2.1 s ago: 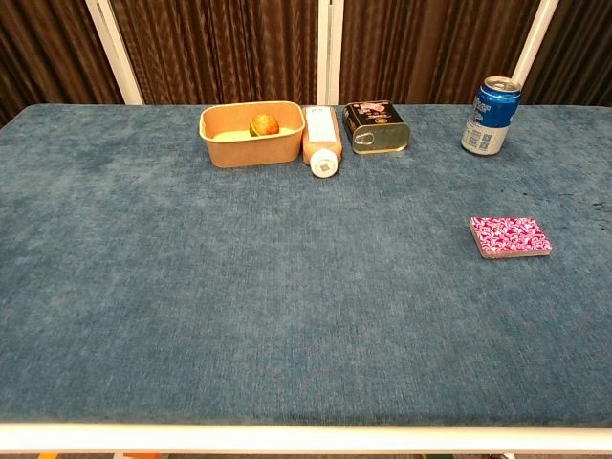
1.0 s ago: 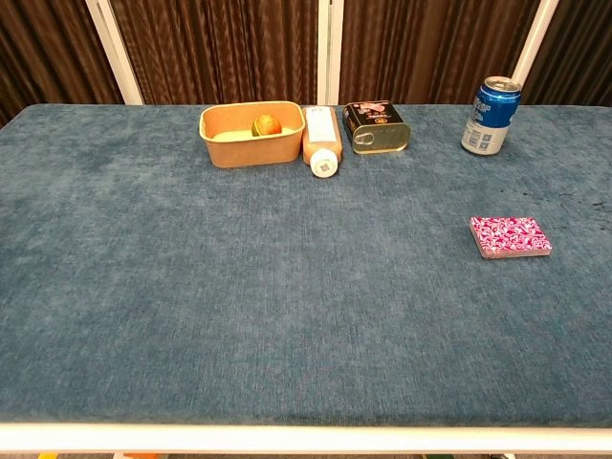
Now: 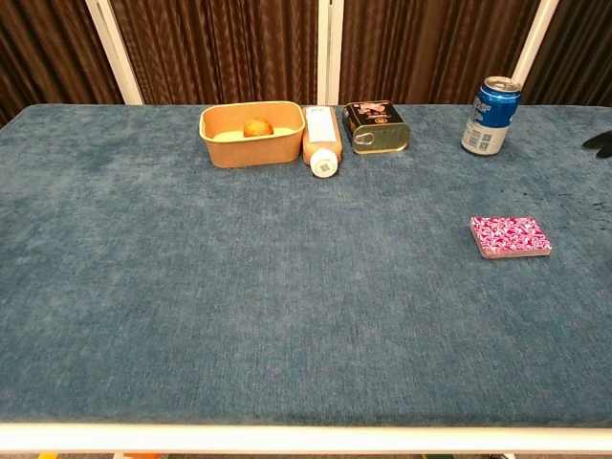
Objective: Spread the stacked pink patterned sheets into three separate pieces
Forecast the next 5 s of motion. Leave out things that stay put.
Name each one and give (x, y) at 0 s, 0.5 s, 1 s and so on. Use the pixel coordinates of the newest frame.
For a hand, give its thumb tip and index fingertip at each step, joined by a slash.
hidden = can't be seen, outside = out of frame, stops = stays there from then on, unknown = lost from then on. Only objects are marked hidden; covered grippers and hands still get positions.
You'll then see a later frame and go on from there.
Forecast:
pink patterned cards: (510, 234) (510, 234) (510, 234) (510, 234) (510, 234) (510, 234) (510, 234) (511, 228) (484, 219) (435, 229) (412, 243)
white robot hand with black fingers: (610, 206)/(582, 145) (584, 245)/(538, 187) (543, 254)/(508, 204) (528, 255)/(497, 211) (521, 257)/(491, 213) (517, 256)/(488, 214) (516, 255)/(491, 217) (518, 250)/(492, 210) (493, 241)/(465, 201) (444, 251)/(416, 210) (426, 260)/(395, 215)

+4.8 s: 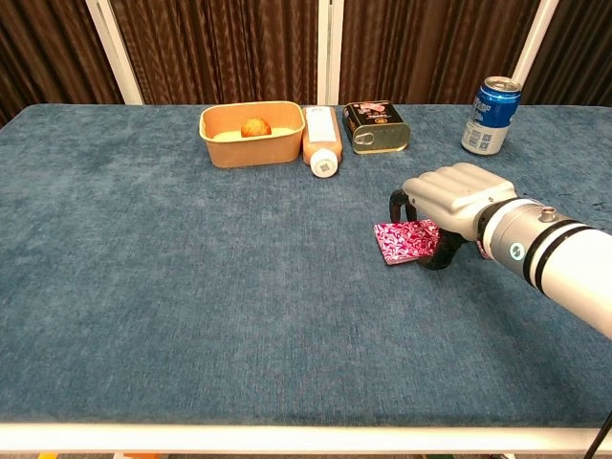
pink patterned cards: (509, 237) (509, 237) (509, 237) (509, 237) (509, 237) (509, 237) (509, 237) (505, 232) (488, 208) (468, 194) (454, 200)
white robot hand with black fingers: (421, 261)/(395, 223) (433, 260)/(394, 203) (484, 252)/(440, 189) (515, 255)/(474, 194) (512, 259)/(477, 206) (509, 258)/(481, 215) (510, 256)/(485, 219) (504, 251)/(481, 214) (488, 228)/(465, 191) (469, 212)/(446, 176) (450, 217)/(431, 183)

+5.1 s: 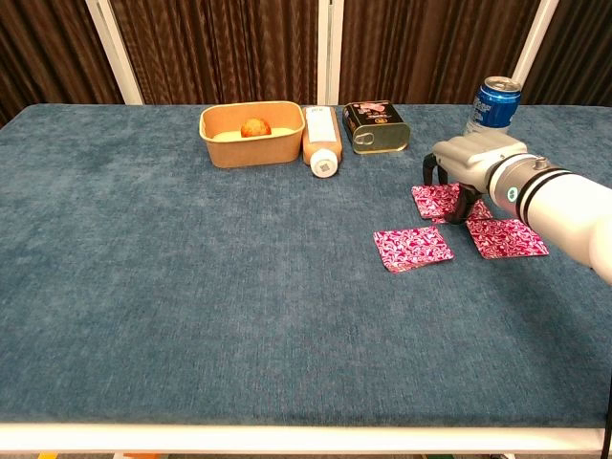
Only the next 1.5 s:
white robot hand with black fingers: (447, 218)/(427, 185) (457, 223)/(437, 190) (455, 219)/(423, 162) (477, 173)/(436, 95)

